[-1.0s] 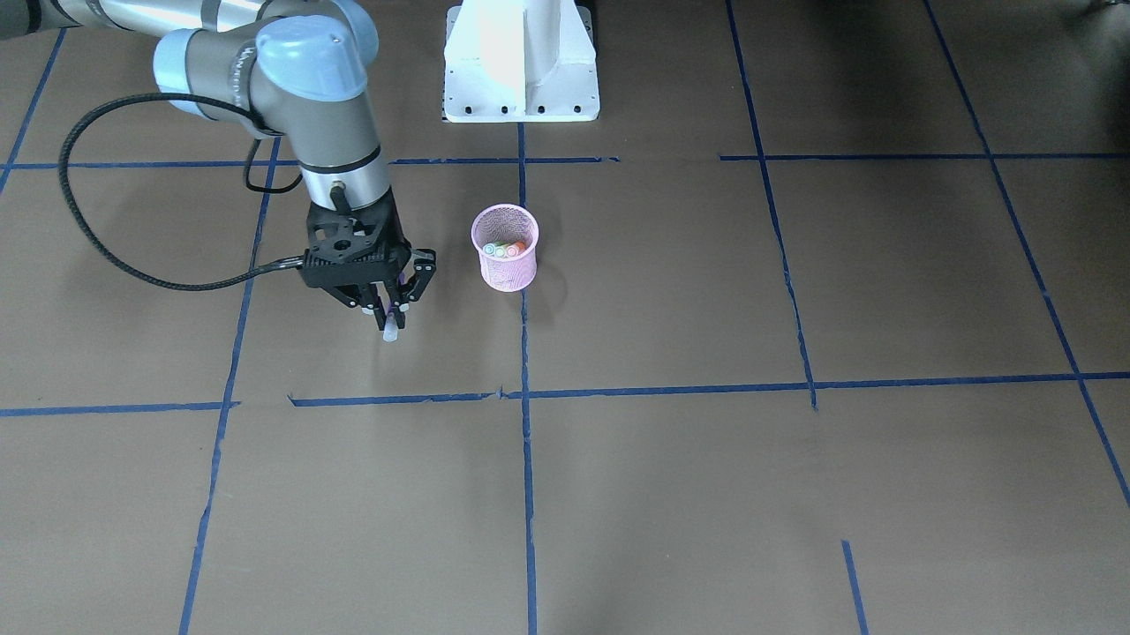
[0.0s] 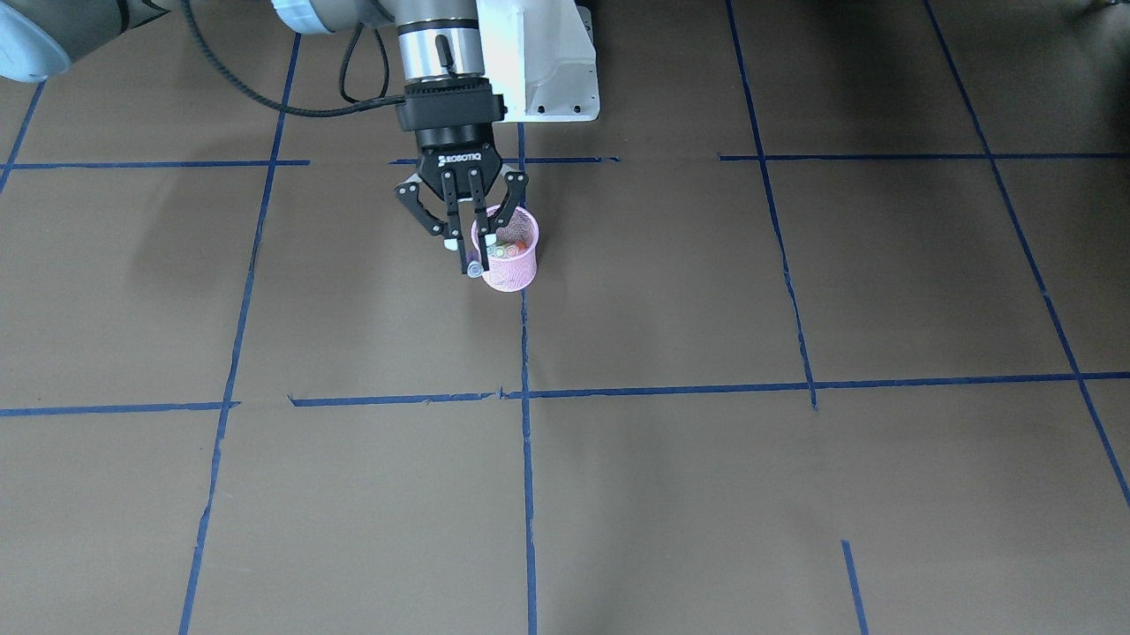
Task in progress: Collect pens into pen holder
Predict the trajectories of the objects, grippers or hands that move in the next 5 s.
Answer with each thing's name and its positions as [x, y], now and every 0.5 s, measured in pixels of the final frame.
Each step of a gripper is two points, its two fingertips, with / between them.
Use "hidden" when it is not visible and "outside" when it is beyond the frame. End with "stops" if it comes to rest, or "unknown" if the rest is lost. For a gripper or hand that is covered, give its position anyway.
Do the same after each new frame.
purple pen: [473, 261] [499, 206] [515, 170] [507, 184] [514, 207] [520, 229] [515, 244] stops
robot's right gripper: [488, 267]/[473, 269] [530, 182]/[516, 185] [526, 175]/[513, 178] [518, 192]/[504, 194] [523, 213]/[510, 215] [533, 231]/[520, 233] [536, 232]/[515, 235] [541, 229]/[472, 242] [416, 248]/[330, 268] [172, 279]/[75, 306] outside

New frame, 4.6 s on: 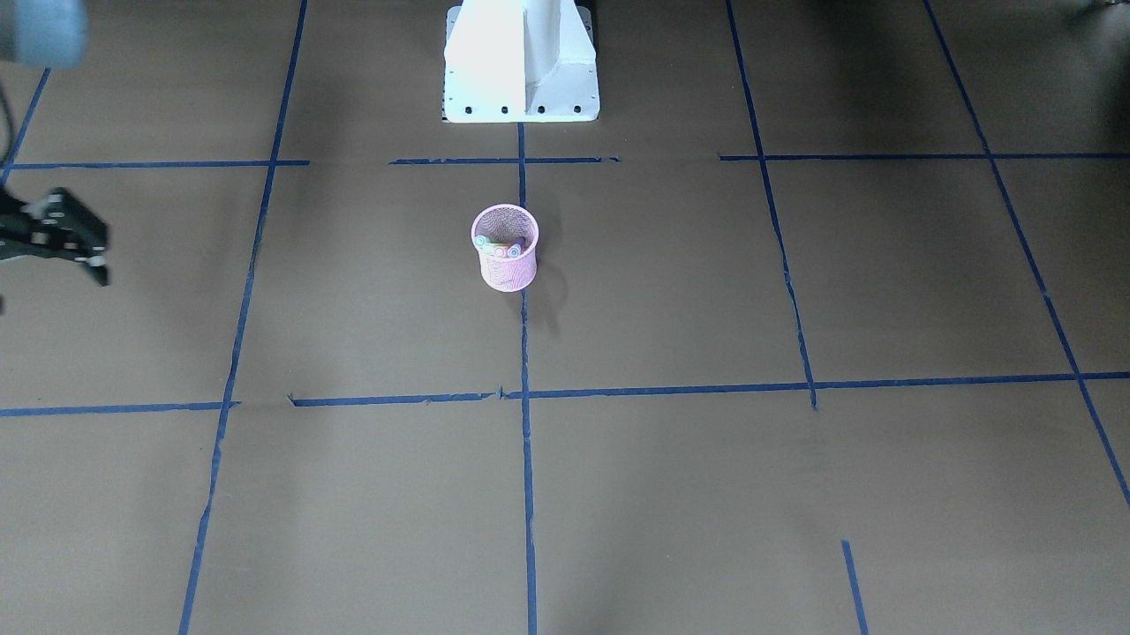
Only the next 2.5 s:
robot's right gripper: [93, 282]/outside outside outside outside stops

